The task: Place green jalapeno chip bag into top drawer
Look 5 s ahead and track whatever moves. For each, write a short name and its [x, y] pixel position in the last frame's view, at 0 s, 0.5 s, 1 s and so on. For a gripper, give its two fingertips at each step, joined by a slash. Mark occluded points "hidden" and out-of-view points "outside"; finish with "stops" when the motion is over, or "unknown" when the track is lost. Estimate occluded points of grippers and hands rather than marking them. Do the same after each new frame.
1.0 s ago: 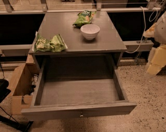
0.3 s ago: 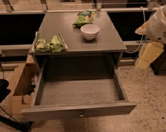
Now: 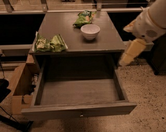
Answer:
green jalapeno chip bag: [50, 44] [50, 44] [50, 44] [50, 44] [50, 44] [49, 44] [49, 44] [45, 42] [43, 40] [55, 37] [71, 49]
robot gripper with yellow fingers: [122, 64]/[124, 29] [101, 52]/[109, 19] [88, 45]/[97, 15] [77, 41]/[85, 16] [65, 43]/[73, 22] [55, 48]/[63, 29] [50, 51]/[57, 34] [46, 46]/[50, 36] [45, 41]/[47, 35] [57, 38]/[59, 33] [73, 49]/[74, 44]

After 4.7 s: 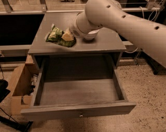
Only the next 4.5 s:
green jalapeno chip bag: [60, 38] [76, 55] [82, 68] [84, 78] [85, 89] [85, 89] [84, 91] stops
robot gripper with yellow fingers: [62, 38]/[64, 33] [78, 54]/[80, 49] [84, 67]/[86, 62] [85, 78]/[87, 73] [86, 89]/[88, 84] [86, 89]/[88, 84] [83, 94]/[90, 81] [85, 89]/[94, 69] [95, 76]/[103, 53] [104, 65]/[111, 41]

